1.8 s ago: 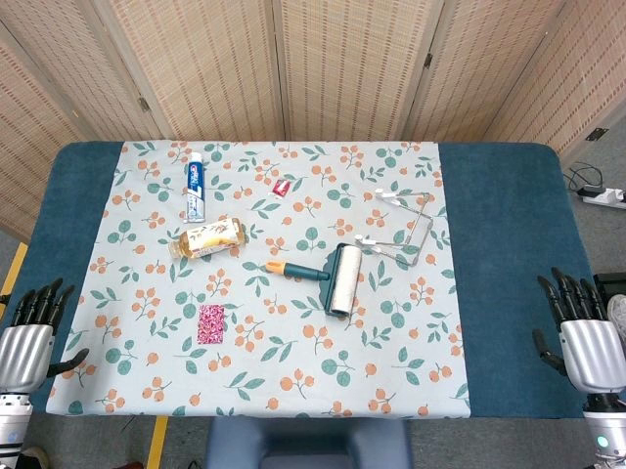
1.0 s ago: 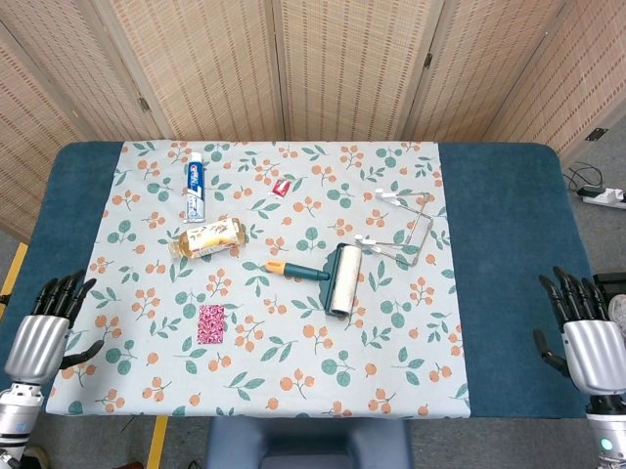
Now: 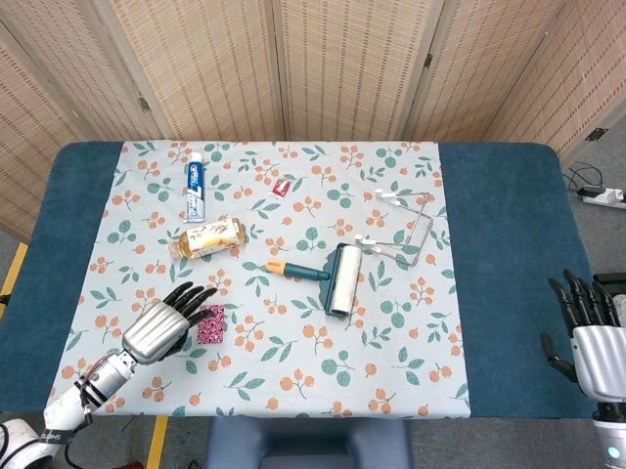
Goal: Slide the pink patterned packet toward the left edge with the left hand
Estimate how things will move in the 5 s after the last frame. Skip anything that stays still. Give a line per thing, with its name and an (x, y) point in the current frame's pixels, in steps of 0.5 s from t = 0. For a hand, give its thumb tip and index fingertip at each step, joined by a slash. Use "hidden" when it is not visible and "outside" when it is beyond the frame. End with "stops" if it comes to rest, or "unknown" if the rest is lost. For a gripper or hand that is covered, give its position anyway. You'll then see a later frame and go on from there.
pink patterned card: (210, 324) (210, 324) (210, 324) (208, 324) (195, 323) (167, 323) (157, 326) (150, 328) stops
pink patterned card: hidden hidden hidden hidden (204, 323) (196, 322) (196, 322) (196, 322) (194, 322) (187, 320) (176, 319)
left robot hand: (187, 331)/(214, 313) (206, 336)/(229, 320) (203, 337)/(225, 319) (197, 338)/(218, 319) (182, 341)/(200, 318) (156, 343)/(175, 319) (171, 342)/(190, 318) (185, 342)/(203, 319) (182, 344)/(201, 320) (175, 345)/(194, 320) (164, 343)/(184, 315)

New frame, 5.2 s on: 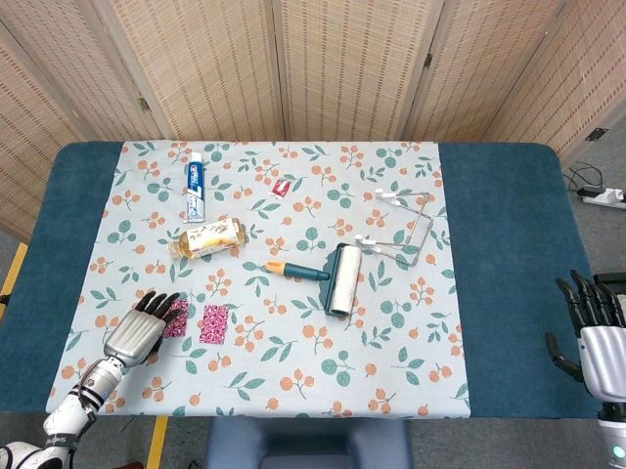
pink patterned card: (213, 324) (213, 324) (213, 324) (213, 324) (213, 325) (213, 325) (204, 324) (161, 320) (148, 324) stops
left robot hand: (161, 341)/(182, 311) (160, 342)/(175, 298) (179, 345)/(197, 302) (201, 346)/(220, 301) (209, 345)/(228, 303) (208, 344)/(226, 305) (199, 342)/(212, 302) (157, 339)/(168, 297) (144, 343)/(152, 302) (145, 346)/(154, 303) (147, 348)/(156, 300)
right robot hand: (549, 333)/(558, 279) (553, 333)/(561, 279) (558, 334)/(567, 280) (561, 334)/(571, 280) (564, 335)/(575, 281) (564, 336)/(576, 281) (565, 334)/(576, 280) (560, 331)/(570, 277) stops

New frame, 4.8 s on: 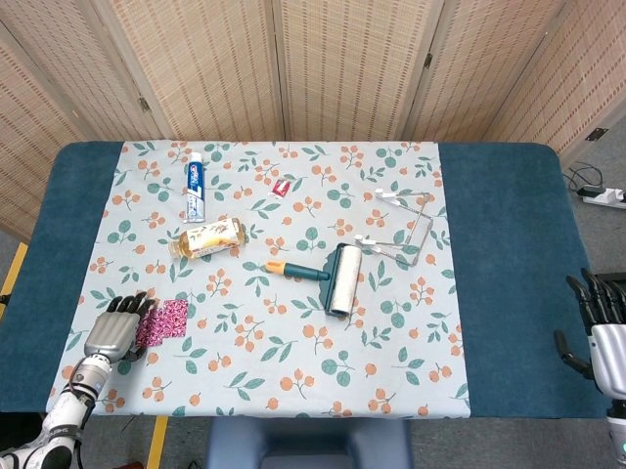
pink patterned card: (175, 319) (175, 319) (175, 319) (175, 319) (175, 319) (179, 318) (175, 316) (159, 320) (151, 326) stops
left robot hand: (145, 348)/(155, 301) (150, 348)/(158, 298) (163, 344)/(175, 297) (170, 341)/(184, 296) (169, 339)/(182, 297) (171, 338)/(183, 297) (168, 337)/(179, 294) (152, 342)/(161, 298) (146, 347)/(154, 304) (147, 349)/(155, 302) (139, 337)/(144, 286)

